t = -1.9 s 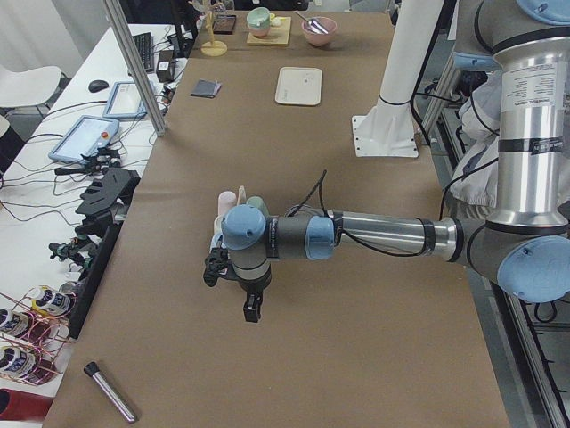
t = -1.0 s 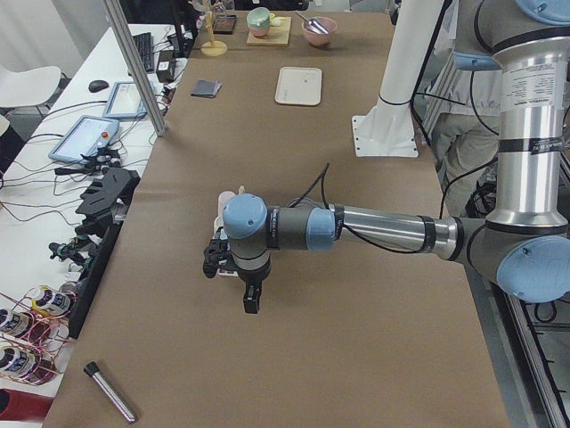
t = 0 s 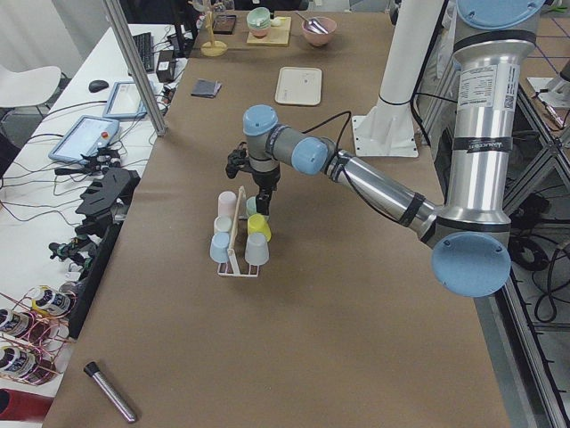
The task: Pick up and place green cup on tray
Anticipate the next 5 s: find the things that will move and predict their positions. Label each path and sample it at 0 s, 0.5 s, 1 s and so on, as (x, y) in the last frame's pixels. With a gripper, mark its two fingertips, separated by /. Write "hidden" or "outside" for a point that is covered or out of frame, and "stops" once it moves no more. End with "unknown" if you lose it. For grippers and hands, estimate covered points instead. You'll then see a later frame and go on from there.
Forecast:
robot's left gripper: (265, 218)/(272, 195) (284, 193)/(292, 172) (300, 185)/(307, 166) (313, 184)/(319, 167) (320, 186)/(325, 171) (325, 188)/(332, 174) (327, 197)/(336, 185) (314, 198)/(328, 194) (300, 192)/(315, 196) (295, 195)/(309, 204) (290, 190)/(305, 207)
robot's right gripper: (274, 17)/(275, 9) (270, 24)/(272, 16) (278, 39)/(280, 31) (289, 49)/(290, 40) (294, 57)/(294, 48) (294, 64)/(294, 56) (294, 68)/(295, 60) (296, 71)/(297, 64) stops

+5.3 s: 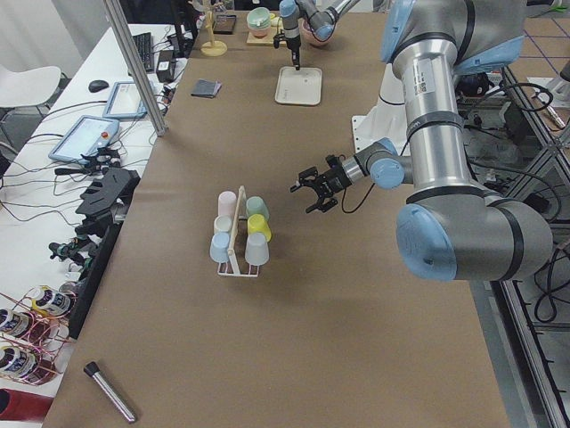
cream tray: (298, 86) (298, 86) (298, 86) (297, 87) (297, 86) (294, 85) (289, 86) (286, 95) (283, 114) (281, 128) (280, 135)
robot's left gripper: (291, 192)/(305, 212) (289, 190)/(301, 214) (292, 192)/(301, 217) (295, 199)/(303, 222) (294, 196)/(301, 218) (288, 196)/(294, 219) (283, 200)/(290, 223) (282, 204)/(288, 227) (278, 203)/(285, 226) (275, 201)/(281, 224) (270, 201)/(277, 223)
robot's right gripper: (298, 69)/(299, 66) (298, 68)/(298, 67) (298, 68)/(298, 68) (297, 68)/(297, 67) (297, 65)/(297, 65) (296, 61)/(296, 60) (292, 61)/(292, 61) (282, 76)/(282, 76) (281, 93)/(281, 93) (280, 106)/(280, 105) (281, 115)/(281, 115)

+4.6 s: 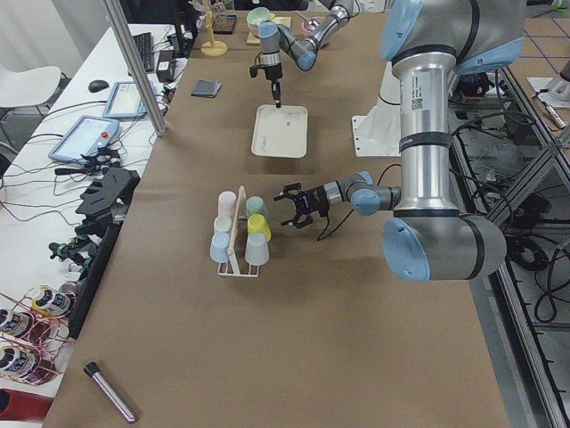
cream tray: (280, 131) (281, 137) (282, 143) (282, 147) stops
robot's left gripper: (273, 200)/(280, 223) (268, 201)/(275, 224) (265, 203)/(272, 226) (261, 201)/(269, 223) (257, 200)/(265, 222) (255, 199)/(263, 221) (253, 198)/(261, 220) (251, 201)/(259, 222) (250, 202)/(257, 220) (250, 199)/(255, 214) (250, 195)/(256, 211)
robot's right gripper: (279, 109)/(279, 108) (281, 118)/(281, 117) (281, 121)/(281, 121) (280, 123)/(281, 120) (275, 112)/(276, 106) (266, 82)/(266, 78) (272, 59)/(269, 54) (269, 36)/(267, 29) (273, 22)/(273, 14) (283, 17)/(284, 9) (285, 16)/(285, 9)

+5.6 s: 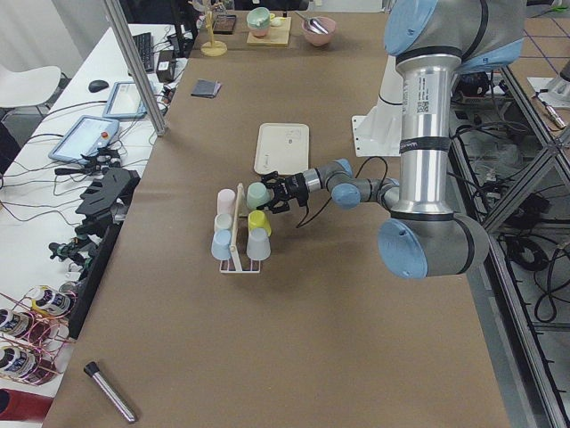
green cup: (258, 195) (259, 186) (260, 176) (261, 171) (264, 170) (268, 169) (273, 169) (277, 168) (279, 163) (281, 158) (282, 153)
robot's left gripper: (252, 189)/(256, 206) (253, 185)/(257, 203) (254, 175)/(257, 193) (254, 160)/(257, 179) (256, 160)/(262, 177) (258, 161)/(264, 174) (262, 162)/(269, 169) (269, 167)/(275, 168) (276, 168)/(281, 164) (276, 160)/(281, 154) (275, 155)/(279, 147)

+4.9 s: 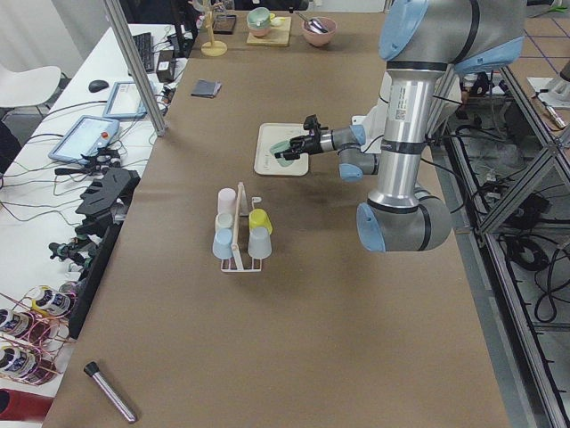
green cup: (282, 153) (280, 150) (276, 145) (271, 140) (270, 139) (271, 141) (271, 141) (271, 140) (270, 137) (273, 140) (275, 142)
robot's left gripper: (276, 155)/(279, 147) (274, 154)/(277, 146) (270, 145)/(272, 138) (265, 140)/(268, 133) (265, 141)/(267, 134) (265, 142)/(267, 135) (265, 142)/(268, 135) (265, 142)/(268, 133) (267, 141)/(269, 132) (270, 143)/(273, 133) (271, 146)/(274, 135)

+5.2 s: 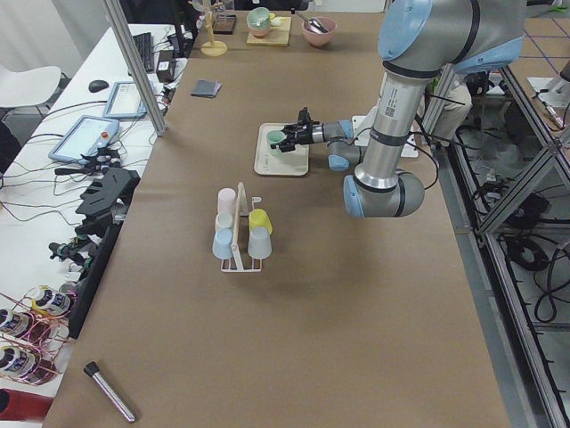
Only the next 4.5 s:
robot's left gripper: (271, 146)/(274, 135) (271, 143)/(275, 130) (270, 138)/(274, 124) (271, 133)/(276, 119) (258, 148)/(265, 131) (229, 184)/(237, 164) (218, 225)/(224, 199) (222, 252)/(225, 222) (221, 273)/(225, 241) (228, 285)/(230, 253)

